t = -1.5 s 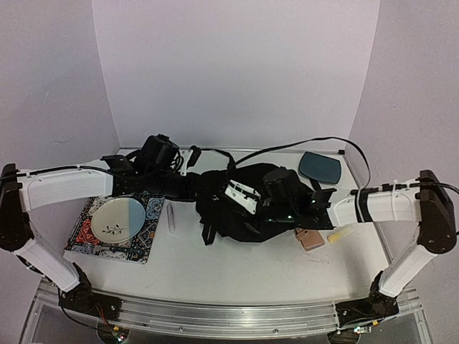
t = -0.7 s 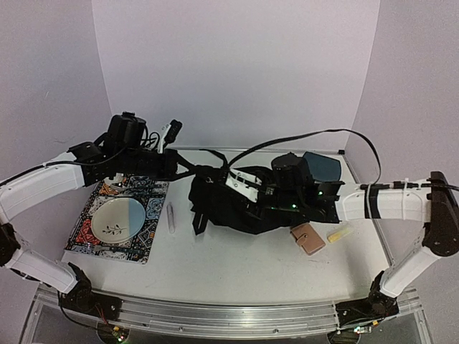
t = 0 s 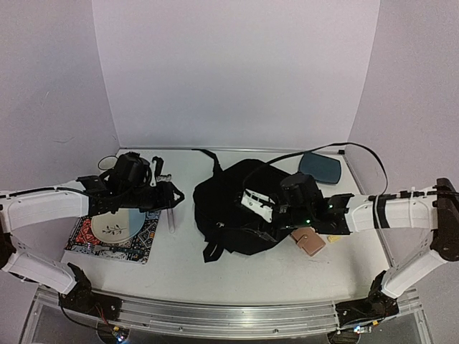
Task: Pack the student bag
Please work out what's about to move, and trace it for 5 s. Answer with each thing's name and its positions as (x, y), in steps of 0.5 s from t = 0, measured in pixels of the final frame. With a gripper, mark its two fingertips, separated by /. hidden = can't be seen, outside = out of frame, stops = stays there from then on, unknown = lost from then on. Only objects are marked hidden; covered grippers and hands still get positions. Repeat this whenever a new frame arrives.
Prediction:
left gripper: (184, 195)/(184, 198) (192, 195)/(193, 199) (201, 196)/(201, 199) (209, 196)/(209, 200) (200, 204)/(200, 208) (195, 218)/(194, 222) (210, 228)/(207, 234) (219, 237)/(215, 245) (220, 233)/(217, 239) (219, 224)/(217, 228) (207, 208)/(205, 214)
right gripper: (245, 225)/(242, 229) (234, 219)/(236, 226) (223, 214)/(230, 224) (212, 208)/(224, 222) (212, 208)/(224, 222) (214, 210)/(226, 224) (226, 211)/(240, 225) (233, 223)/(246, 234) (233, 230)/(241, 237) (233, 233)/(235, 238) (238, 241)/(244, 247)

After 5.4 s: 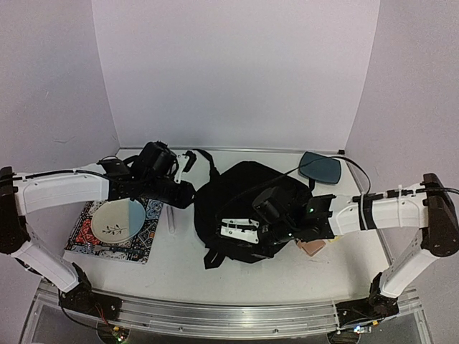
black backpack: (250, 211) (250, 211) (250, 211) (250, 211) (249, 211) (244, 209) (233, 202) (230, 199) (232, 200) (234, 203) (236, 205)
left gripper: (198, 195)/(195, 202) (202, 217)/(200, 223) (209, 222)/(207, 227) (215, 227)/(214, 230) (197, 213)/(196, 215) (189, 206)/(187, 209) (194, 209)/(192, 214) (198, 210)/(195, 216) (197, 209)/(195, 214) (196, 207)/(195, 211) (200, 206)/(198, 209)
right gripper: (242, 247)/(251, 254) (242, 246)/(251, 254) (241, 245)/(250, 253) (241, 244)/(250, 252) (246, 244)/(254, 252) (247, 240)/(254, 246) (242, 228)/(247, 232) (224, 226)/(229, 229) (214, 226)/(222, 231) (224, 225)/(235, 233) (237, 230)/(248, 238)

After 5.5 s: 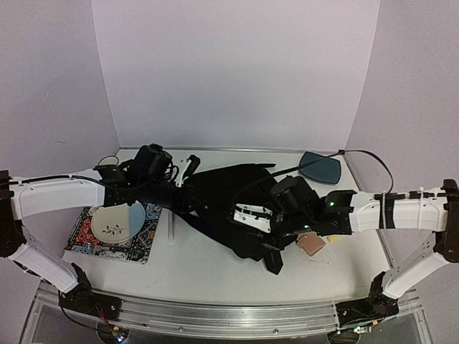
left gripper: (203, 205)/(202, 208) (192, 195)/(191, 198) (190, 197)/(189, 200) (193, 205)/(192, 209) (194, 213)/(193, 217) (193, 221)/(192, 225) (191, 229)/(191, 234) (209, 218)/(208, 223) (213, 216)/(211, 222) (211, 209)/(210, 216) (206, 199)/(205, 205)
right gripper: (251, 236)/(261, 244) (254, 228)/(263, 235) (243, 225)/(254, 233) (224, 225)/(239, 234) (221, 227)/(236, 236) (230, 230)/(242, 238) (239, 233)/(249, 240) (239, 234)/(248, 240) (239, 234)/(248, 241) (237, 231)/(247, 238) (230, 221)/(242, 231)

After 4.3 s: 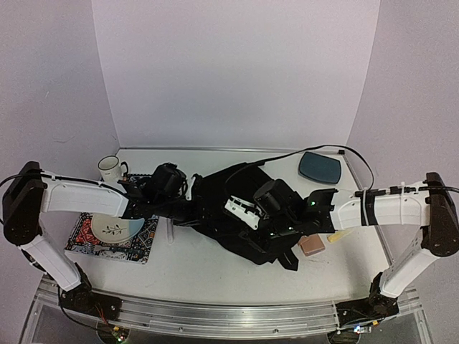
black backpack: (247, 211) (246, 212) (245, 212) (246, 212) (248, 212) (264, 201) (252, 198) (231, 214) (223, 221) stops
left gripper: (213, 213)/(212, 219) (208, 202)/(207, 209) (203, 192)/(202, 198) (205, 200)/(203, 206) (212, 218)/(208, 225) (226, 214)/(223, 218) (218, 199)/(215, 203) (201, 201)/(199, 204) (186, 211)/(184, 214) (214, 193)/(211, 199) (241, 177)/(237, 187)
right gripper: (239, 234)/(248, 241) (232, 225)/(244, 233) (225, 215)/(239, 226) (245, 209)/(257, 220) (282, 206)/(289, 214) (295, 183)/(300, 189) (281, 180)/(286, 186) (265, 212)/(270, 217) (262, 227)/(267, 233) (260, 214)/(265, 220) (258, 202)/(262, 208)

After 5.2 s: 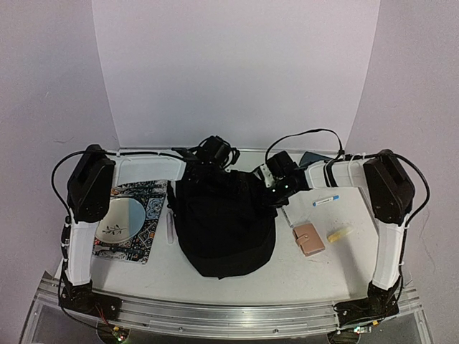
black backpack: (225, 222) (225, 223) (225, 224) (226, 224) (230, 222) (234, 221) (235, 221) (235, 221) (235, 222) (235, 224) (235, 226)
left gripper: (247, 186)/(242, 195) (247, 192)/(242, 198) (245, 196)/(242, 200) (236, 196)/(233, 200) (216, 199)/(213, 202) (196, 201)/(193, 205) (197, 193)/(194, 201) (205, 185)/(201, 196) (207, 193)/(201, 205) (214, 201)/(207, 211) (214, 221)/(209, 225)
right gripper: (257, 204)/(262, 209) (258, 204)/(262, 209) (258, 204)/(263, 209) (261, 201)/(265, 207) (266, 202)/(270, 208) (270, 202)/(275, 208) (254, 182)/(264, 191) (225, 175)/(238, 187) (224, 204)/(236, 213) (229, 219)/(240, 227) (232, 217)/(240, 225)

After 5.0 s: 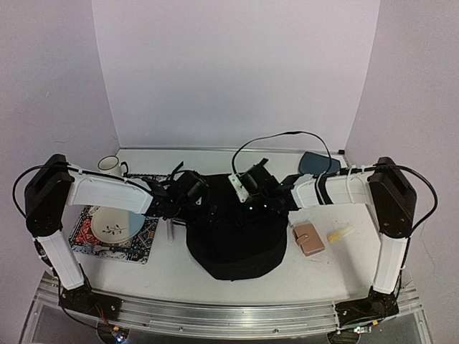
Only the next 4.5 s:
left gripper: (214, 221)/(209, 225) (213, 223)/(209, 226) (212, 224)/(208, 228) (211, 226)/(207, 229) (210, 227)/(207, 230) (208, 221)/(205, 226) (199, 205)/(197, 213) (188, 206)/(184, 214) (180, 223)/(173, 229) (174, 233)/(166, 238)
right gripper: (232, 217)/(240, 225) (231, 209)/(241, 218) (230, 201)/(242, 211) (228, 199)/(240, 209) (226, 197)/(237, 206) (229, 199)/(237, 206) (232, 202)/(239, 208) stops

